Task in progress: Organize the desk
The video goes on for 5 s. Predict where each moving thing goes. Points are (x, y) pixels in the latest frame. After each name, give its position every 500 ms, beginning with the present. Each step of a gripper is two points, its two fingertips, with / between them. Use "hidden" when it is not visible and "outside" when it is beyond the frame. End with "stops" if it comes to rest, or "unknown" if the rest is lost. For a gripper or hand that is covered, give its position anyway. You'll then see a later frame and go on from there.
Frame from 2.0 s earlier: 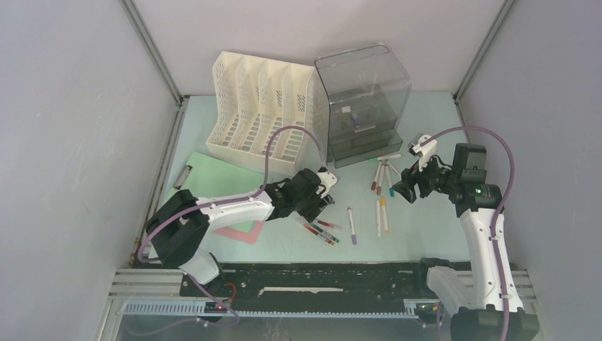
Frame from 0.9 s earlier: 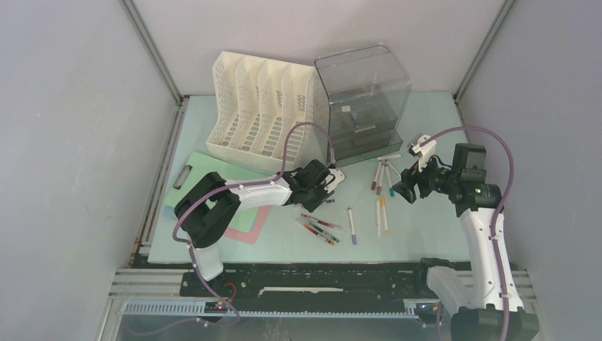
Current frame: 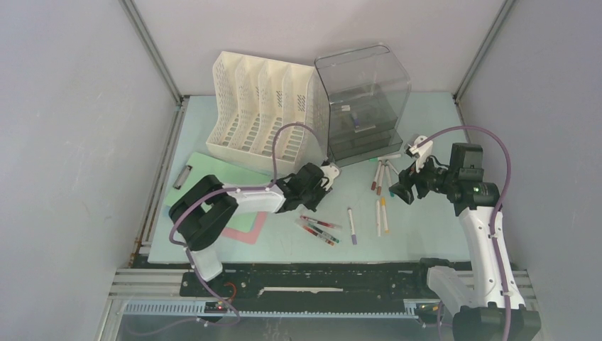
purple pen: hidden (327, 192) (332, 185) (338, 173) (345, 173) (348, 173) (350, 175) (351, 175) (353, 181) (363, 183) (371, 176)
robot's left gripper: (319, 200)/(320, 200) (328, 192)/(328, 192) (333, 186)/(333, 186) (339, 174)/(339, 174) (346, 173)/(346, 173) (350, 174)/(350, 174) (351, 176)/(351, 176) (349, 175)/(353, 177) (329, 177)/(341, 184) (314, 182)/(327, 191) (300, 189)/(316, 199)
robot's right gripper: (389, 188)/(402, 173) (381, 192)/(391, 175) (371, 198)/(375, 184) (353, 197)/(357, 187) (347, 194)/(352, 186) (346, 194)/(350, 187) (347, 191)/(349, 188) (347, 190)/(348, 189) (349, 191)/(349, 190) (361, 196)/(362, 193) (373, 184)/(374, 181)

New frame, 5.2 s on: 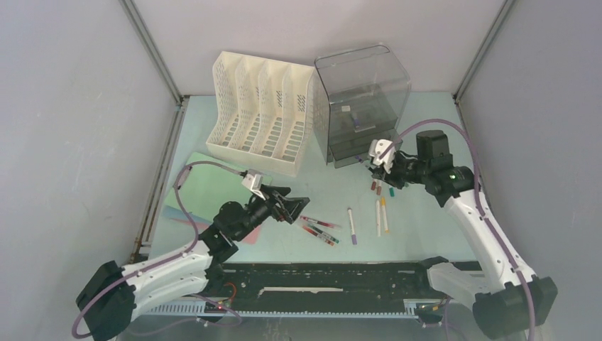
purple pen: (373, 172) hidden hidden hidden hidden (357, 148) stops
robot's left gripper: (290, 188)/(308, 197) (275, 195)/(293, 202) (276, 198)/(294, 204) (283, 207)/(301, 215) (293, 208)/(311, 216) (298, 205)/(319, 212) (313, 208)/(328, 224) (316, 216)/(324, 227) (320, 216)/(325, 224) (324, 216)/(326, 219) (326, 206)/(326, 206)
robot's right gripper: (372, 175)/(373, 172) (373, 151)/(374, 148) (376, 141)/(376, 139) (376, 145)/(379, 134) (366, 168)/(371, 153) (369, 198)/(375, 179) stops

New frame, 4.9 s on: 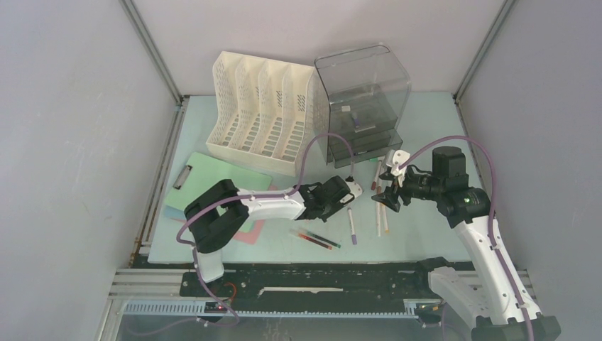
red pen: hidden hidden (325, 189) (331, 185) (339, 187) (342, 187) (342, 187) (343, 189) (347, 194) (360, 192) (374, 183)
robot's left gripper: (327, 208)/(327, 208) (326, 196)/(326, 196) (325, 190)/(325, 190) (331, 183)/(331, 183) (340, 186)/(340, 186) (343, 186)/(343, 186) (343, 186)/(344, 186) (334, 183)/(345, 193) (323, 185)/(334, 198) (313, 191)/(326, 203) (286, 191)/(303, 202)
robot's right gripper: (372, 197)/(379, 177) (370, 200)/(375, 180) (364, 206)/(366, 186) (355, 214)/(356, 195) (344, 201)/(348, 189) (339, 200)/(342, 194) (340, 197)/(340, 197) (339, 198)/(339, 198) (346, 206)/(346, 206) (360, 199)/(360, 199) (376, 189)/(376, 189)

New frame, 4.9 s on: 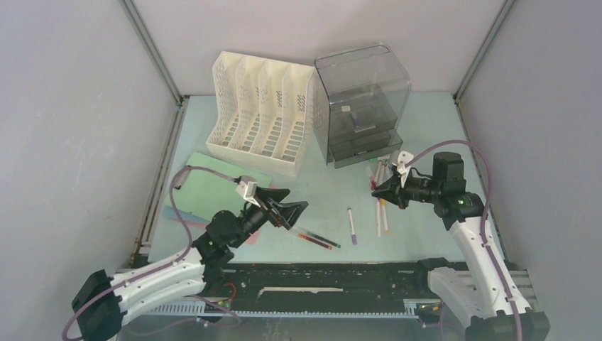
red pen: (374, 186) (371, 174) (369, 164) hidden (351, 152) (351, 150) stops
robot's left gripper: (290, 190)/(306, 201) (281, 199)/(299, 208) (280, 202)/(298, 212) (281, 206)/(298, 214) (284, 207)/(301, 215) (288, 208)/(304, 218) (304, 206)/(322, 218) (296, 223)/(317, 225) (293, 230)/(308, 227) (293, 235)/(309, 231) (294, 236)/(307, 234)
robot's right gripper: (373, 191)/(373, 191) (381, 178)/(381, 178) (373, 161)/(373, 161) (376, 141)/(376, 141) (371, 139)/(371, 137) (367, 153)/(370, 139) (360, 205)/(363, 189) (366, 207)/(370, 192) stops

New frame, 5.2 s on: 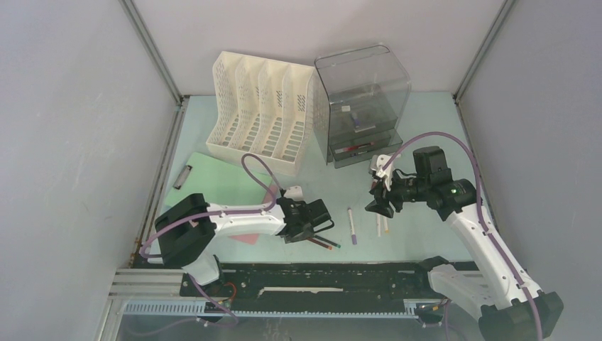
orange-tipped red pen: (311, 239) (311, 240) (307, 244) (302, 244) (300, 243) (300, 242) (300, 243) (294, 244) (292, 234) (304, 204) (326, 182)
robot's left gripper: (295, 237)/(307, 234) (296, 237)/(307, 235) (299, 236)/(303, 235) (293, 232)/(298, 231) (289, 232)/(298, 231) (296, 237)/(303, 236) (299, 237)/(302, 237) (296, 236)/(298, 236) (288, 227)/(290, 227) (302, 193)/(303, 193) (327, 173)/(328, 173)

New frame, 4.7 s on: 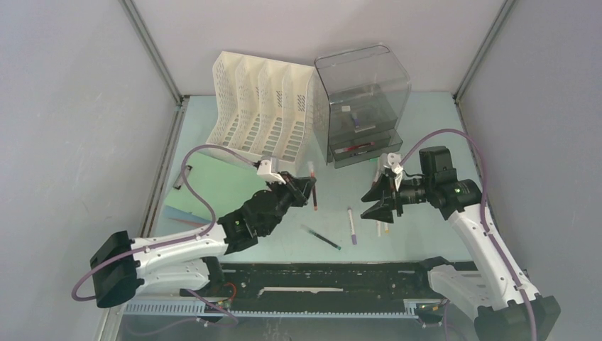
orange-tipped red pen: (313, 186) (334, 179) (347, 177) (356, 180) (359, 180) (361, 181) (362, 187) (368, 188) (375, 186) (375, 176) (373, 167)
robot's left gripper: (312, 178)/(314, 178) (336, 172)/(337, 172) (348, 171)/(349, 171) (357, 173)/(358, 173) (361, 173)/(362, 174) (362, 173)/(362, 174) (350, 169)/(361, 180) (321, 173)/(337, 182) (278, 177)/(301, 181) (273, 194)/(295, 201) (278, 196)/(299, 203)
robot's right gripper: (361, 215)/(361, 200) (360, 215)/(359, 200) (358, 206)/(359, 193) (357, 201)/(359, 190) (358, 198)/(360, 190) (359, 192)/(359, 192) (361, 197)/(361, 197) (365, 203)/(365, 203) (376, 195)/(376, 195) (382, 179)/(382, 179) (381, 154)/(381, 154)

